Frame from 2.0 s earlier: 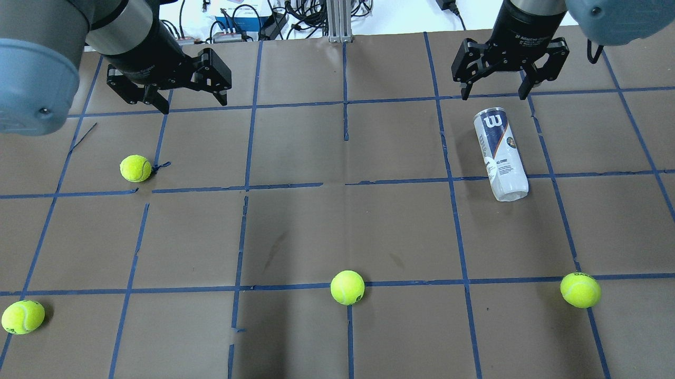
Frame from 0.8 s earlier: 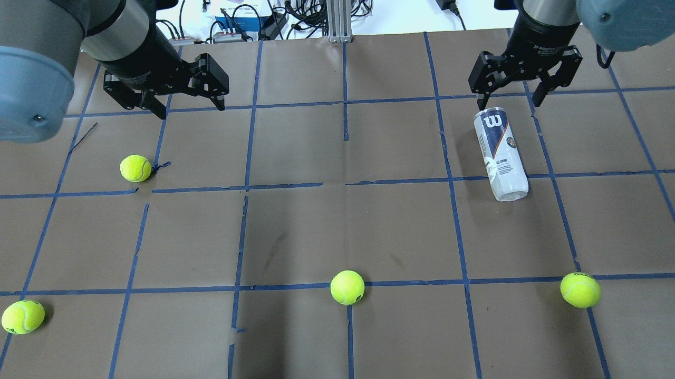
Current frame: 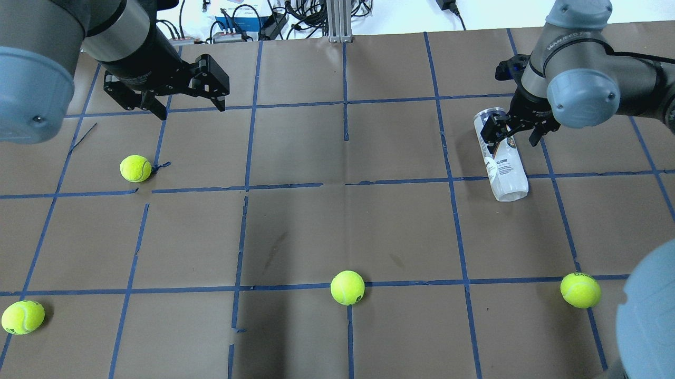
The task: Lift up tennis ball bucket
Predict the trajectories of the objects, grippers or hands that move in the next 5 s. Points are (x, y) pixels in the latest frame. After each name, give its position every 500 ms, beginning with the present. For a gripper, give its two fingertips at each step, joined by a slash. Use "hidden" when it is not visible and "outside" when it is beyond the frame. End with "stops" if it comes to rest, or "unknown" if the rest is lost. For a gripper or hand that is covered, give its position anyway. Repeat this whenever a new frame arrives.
white and blue tennis ball can: (501, 154) (501, 154) (502, 154) (503, 154) (503, 143) (465, 116) (416, 102) (371, 107) (347, 114) (347, 121) (346, 126)
robot's right gripper: (493, 148)/(531, 142) (489, 150)/(525, 143) (486, 151)/(521, 144) (486, 152)/(517, 146) (488, 142)/(516, 136) (453, 121)/(476, 106) (401, 112)/(415, 89) (362, 120)/(367, 94) (342, 128)/(342, 102) (344, 134)/(341, 107) (346, 135)/(342, 102)

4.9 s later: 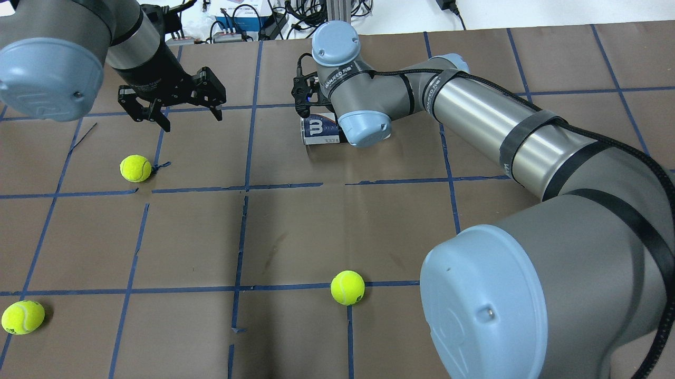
white and blue tennis ball can: (346, 127) (345, 117) (344, 113) (345, 117) (345, 114) (345, 105) (346, 93) (332, 87) (298, 91) (298, 101) (298, 109)
robot's left gripper: (172, 127)/(218, 116) (214, 111)/(248, 94) (262, 102)/(284, 79) (285, 108)/(301, 84) (297, 117)/(313, 94) (315, 115)/(326, 100) (332, 88)/(333, 86) (324, 65)/(326, 63) (301, 72)/(304, 72) (301, 88)/(304, 89) (298, 96)/(313, 99)
robot's right gripper: (346, 136)/(342, 103) (352, 106)/(351, 70) (400, 70)/(420, 35) (455, 82)/(498, 64) (469, 95)/(520, 89) stops

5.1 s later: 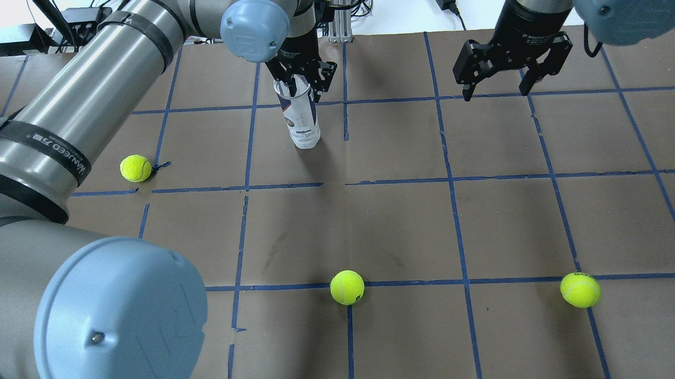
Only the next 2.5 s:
robot's left gripper: (295, 95)/(314, 99) (259, 85)/(303, 93) (185, 128)/(237, 128) (174, 142)/(228, 141) (171, 135)/(226, 134) (170, 134)/(225, 134)

